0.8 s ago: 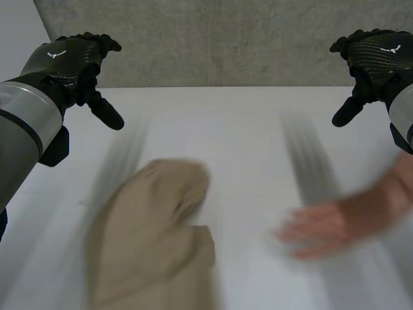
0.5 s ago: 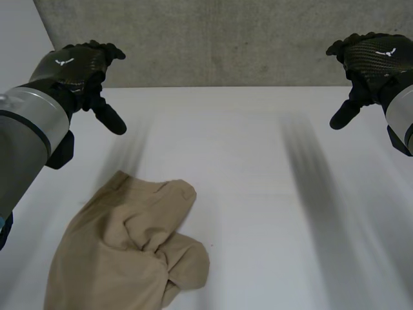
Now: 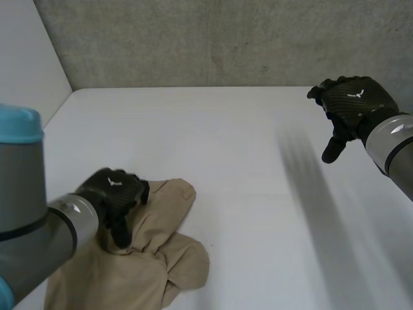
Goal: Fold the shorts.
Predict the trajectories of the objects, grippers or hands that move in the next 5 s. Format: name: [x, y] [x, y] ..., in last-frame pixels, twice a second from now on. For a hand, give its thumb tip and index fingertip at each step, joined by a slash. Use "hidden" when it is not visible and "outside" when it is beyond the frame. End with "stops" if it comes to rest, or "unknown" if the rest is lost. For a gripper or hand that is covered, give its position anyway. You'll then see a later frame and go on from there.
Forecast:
khaki shorts: [124, 249] [185, 231] [246, 214] [272, 207] [272, 208] [239, 74] [234, 157] [225, 174] stops
left robot hand: [124, 243]/[145, 199] [150, 211]/[174, 155] [177, 178]/[204, 112] [187, 178]/[211, 118] [186, 198]/[205, 158] [161, 46]/[166, 26] [165, 205]/[178, 169] [145, 209]/[158, 168] [144, 218]/[158, 180] [143, 227]/[158, 192] [142, 236]/[158, 204]
right robot hand: [327, 160]/[309, 96] [334, 150]/[317, 84] [342, 140]/[326, 71] [322, 148]/[306, 97] [282, 168]/[267, 147] [318, 8]/[313, 0] [302, 182]/[281, 150] [301, 212]/[283, 178] [302, 209]/[285, 176] [302, 207]/[287, 175] [303, 205]/[289, 173]

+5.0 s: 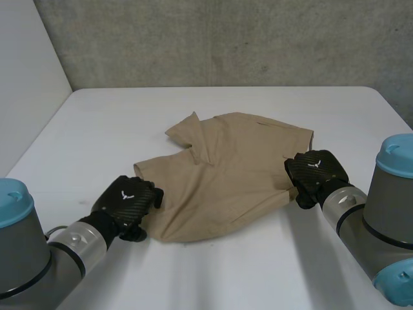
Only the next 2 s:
khaki shorts: [225, 174] [215, 164] [205, 154] [214, 159] [223, 165]
left robot hand: [142, 236]/[158, 204] [123, 198]/[137, 166] [104, 159]/[115, 127] [112, 128]/[121, 103] [121, 110]/[129, 90]
right robot hand: [303, 205]/[289, 173] [310, 193]/[294, 160] [316, 181]/[298, 146] [315, 150]/[296, 119] [313, 128]/[294, 100]

